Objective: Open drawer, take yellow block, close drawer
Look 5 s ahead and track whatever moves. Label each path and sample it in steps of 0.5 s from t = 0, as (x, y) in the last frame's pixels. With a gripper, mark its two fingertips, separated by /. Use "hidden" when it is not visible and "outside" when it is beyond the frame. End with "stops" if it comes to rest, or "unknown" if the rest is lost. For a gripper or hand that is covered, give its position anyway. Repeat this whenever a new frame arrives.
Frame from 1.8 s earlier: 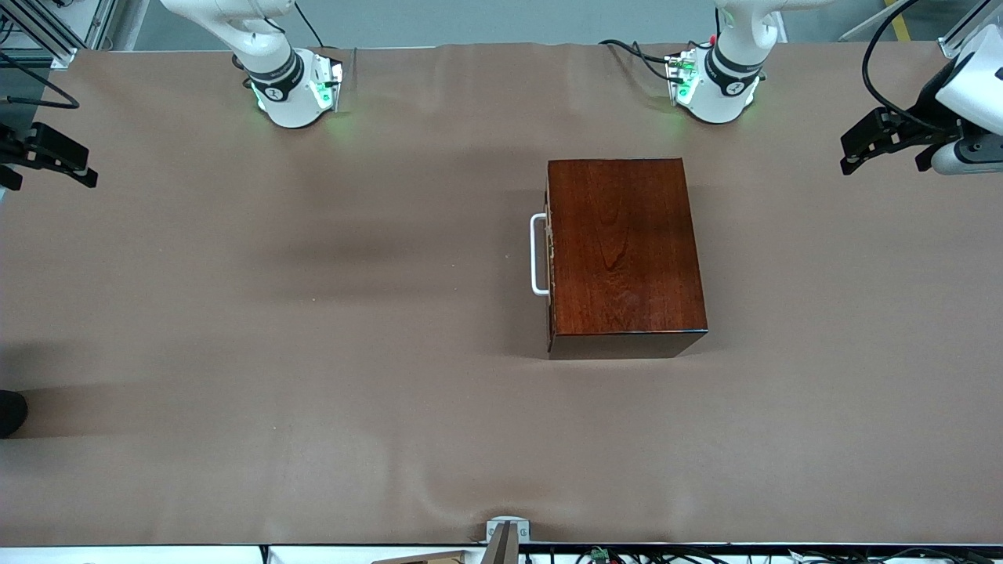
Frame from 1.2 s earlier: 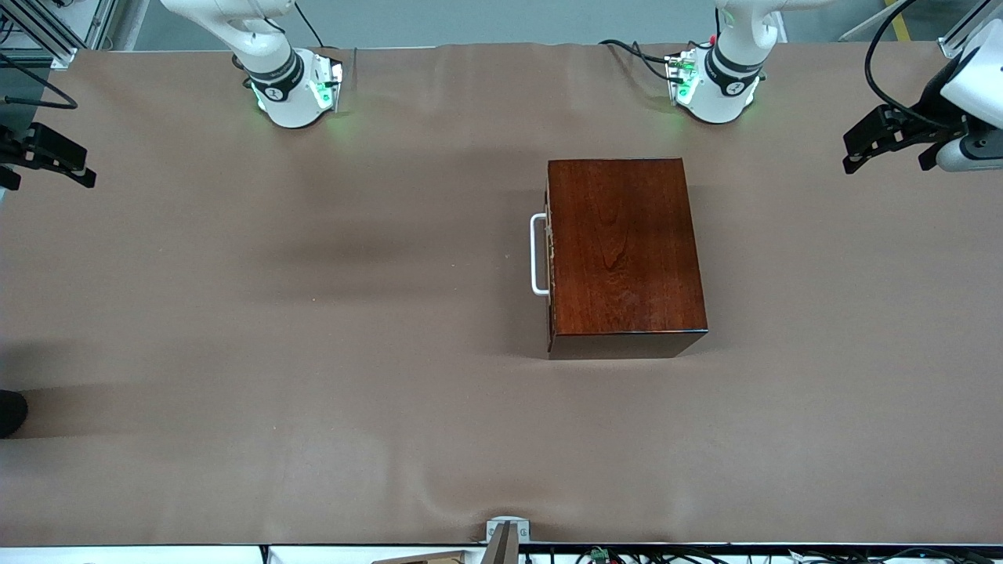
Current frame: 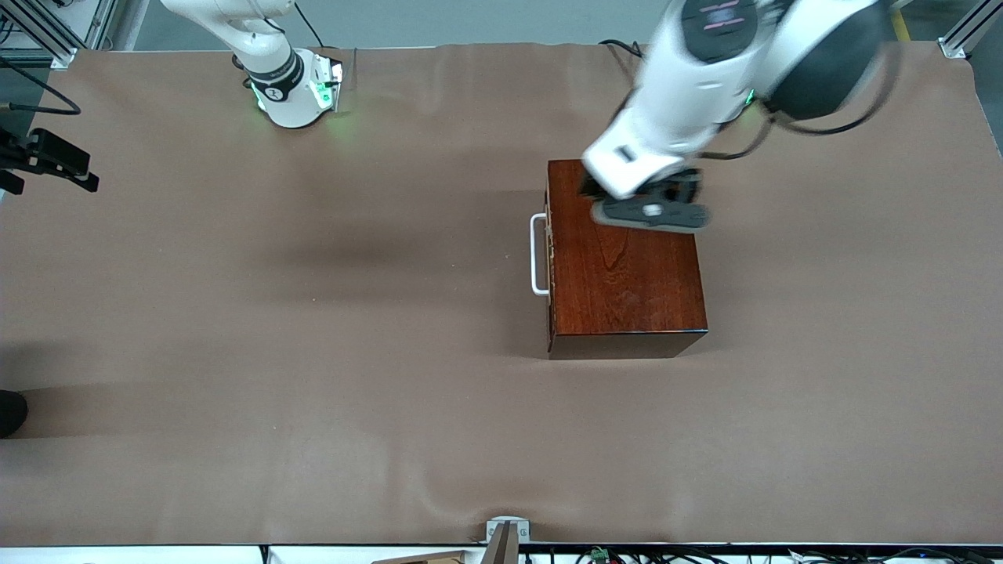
wooden drawer with white handle: (611, 258) (611, 258) (611, 258) (611, 258) (609, 258) (600, 258) (580, 258) (564, 258) (552, 260) stops
yellow block: hidden hidden hidden hidden hidden hidden (541, 241) (524, 241) (511, 243) stops
robot's left gripper: (600, 204)/(660, 210) (499, 230)/(551, 231) (480, 236)/(526, 234) (491, 251)/(534, 244) (494, 258)/(535, 250) (480, 258)/(522, 252) (456, 257)/(498, 252) (441, 257)/(484, 252) (429, 257)/(473, 253) (436, 255)/(482, 248) (509, 235)/(565, 219)
robot's right gripper: (26, 189)/(95, 186) (28, 189)/(97, 186) (29, 190)/(98, 187) (30, 191)/(99, 189) (32, 193)/(101, 191) (35, 197)/(102, 195) (36, 203)/(103, 201) (41, 208)/(106, 206) (40, 211)/(105, 209) (40, 211)/(106, 209) (78, 206)/(137, 215)

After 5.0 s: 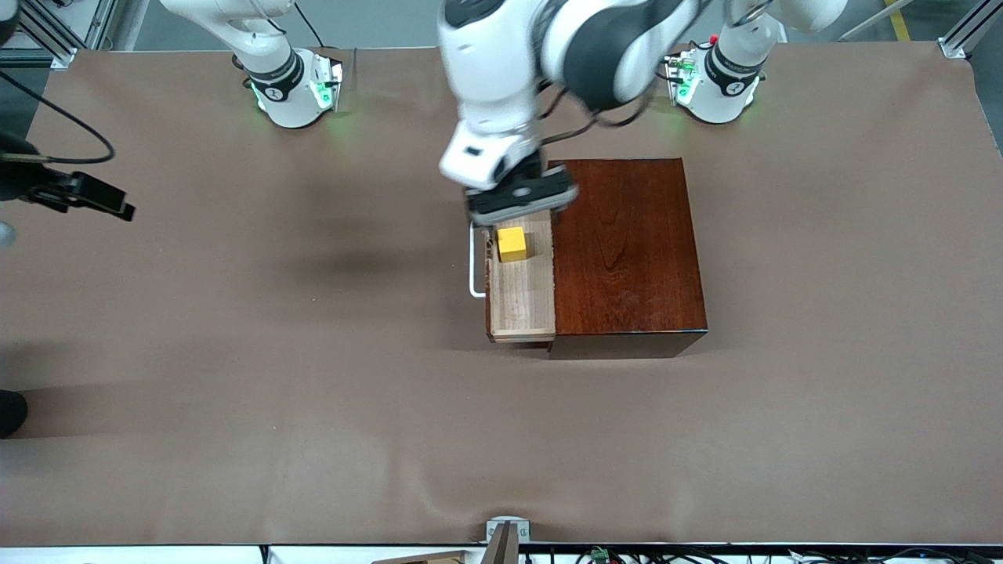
robot's left gripper: (500, 237)/(555, 222) (634, 236)/(700, 223) (747, 220)/(817, 214) (842, 209)/(913, 206) (853, 207)/(925, 203) (846, 200)/(918, 197) (828, 193)/(900, 193) stops
robot's right gripper: (73, 207)/(133, 214) (147, 195)/(203, 214) (233, 180)/(281, 208) (294, 177)/(334, 213) (364, 170)/(398, 211) (418, 173)/(442, 218) (461, 190)/(476, 236) (498, 200)/(507, 244) (505, 207)/(514, 250) (507, 213)/(515, 254) (509, 225)/(515, 258)

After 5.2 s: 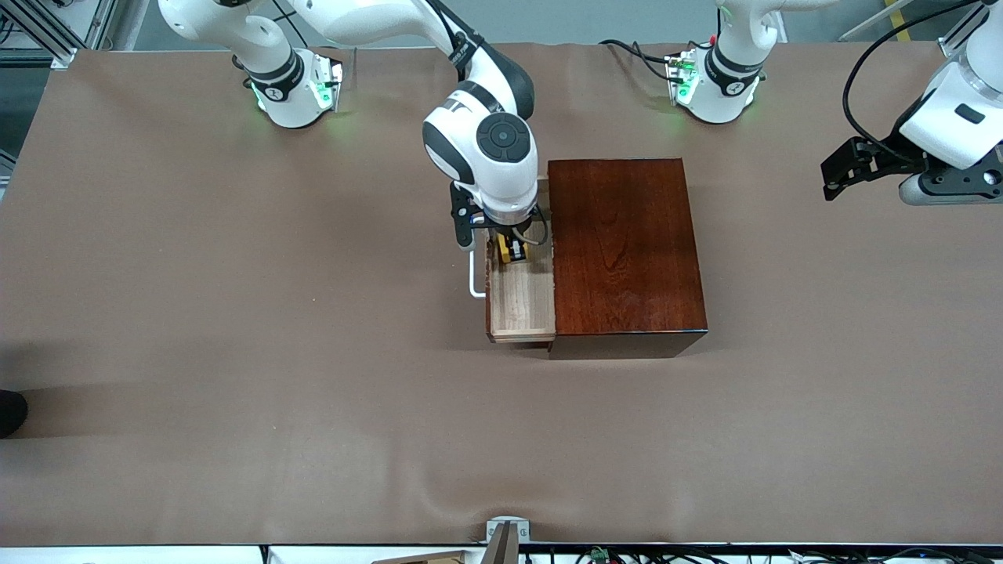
wooden drawer with white handle: (552, 260) (552, 260) (552, 260) (552, 260) (552, 260) (552, 260) (552, 260) (552, 260) (552, 260) (568, 260) (591, 259)
yellow block: (511, 246) (497, 249) (484, 252) (454, 259) (410, 272) (353, 289) (298, 304) (252, 318) (237, 328) (225, 333) (211, 328)
robot's left gripper: (829, 196)/(899, 194) (802, 192)/(872, 192) (695, 183)/(760, 179) (619, 192)/(679, 184) (542, 215)/(595, 199) (472, 242)/(517, 218) (416, 260)/(452, 234) (414, 277)/(445, 252) (430, 286)/(459, 258) (450, 288)/(478, 257) (479, 288)/(505, 254)
robot's right gripper: (511, 232)/(515, 255) (508, 232)/(511, 257) (485, 236)/(490, 263) (442, 236)/(454, 263) (405, 257)/(423, 280) (322, 284)/(345, 304) (277, 297)/(302, 313) (236, 314)/(263, 326) (219, 327)/(246, 335) (213, 329)/(238, 334) (193, 326)/(218, 327)

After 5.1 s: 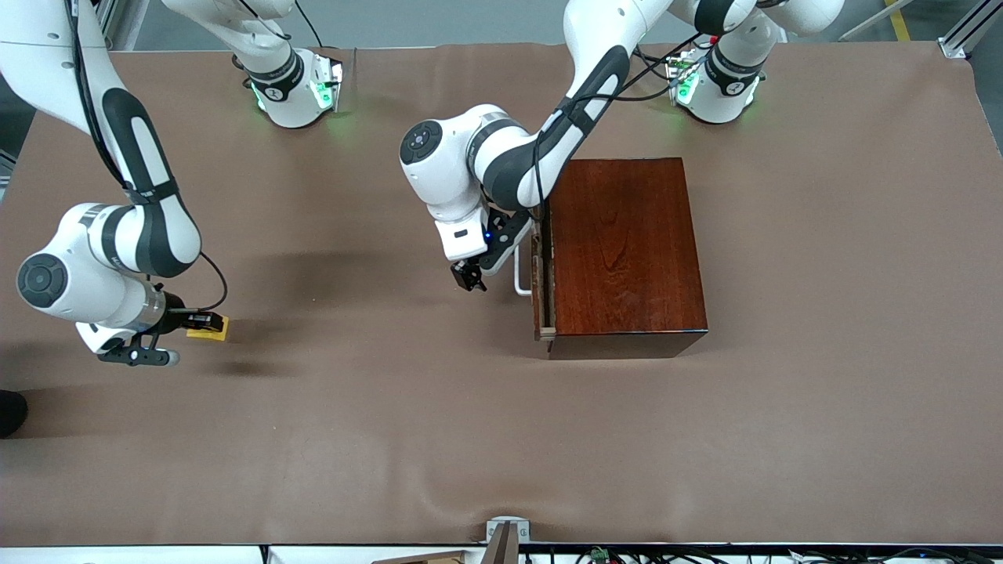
robot's left gripper: (483, 287)/(509, 253) (497, 285)/(521, 249) (495, 281)/(523, 247) (491, 279)/(521, 246) (524, 284)/(566, 250) (634, 303)/(689, 272) (748, 307)/(813, 288) (818, 275)/(890, 262) (838, 241)/(911, 233) (839, 185)/(908, 181) (840, 170)/(909, 167)
robot's right gripper: (193, 325)/(218, 326) (207, 318)/(231, 319) (209, 317)/(232, 319) (196, 320)/(235, 323) (172, 328)/(215, 331) (133, 337)/(181, 339) (108, 320)/(161, 320) (92, 283)/(151, 279) (64, 235)/(128, 231) (49, 207)/(116, 201) (49, 207)/(115, 200)

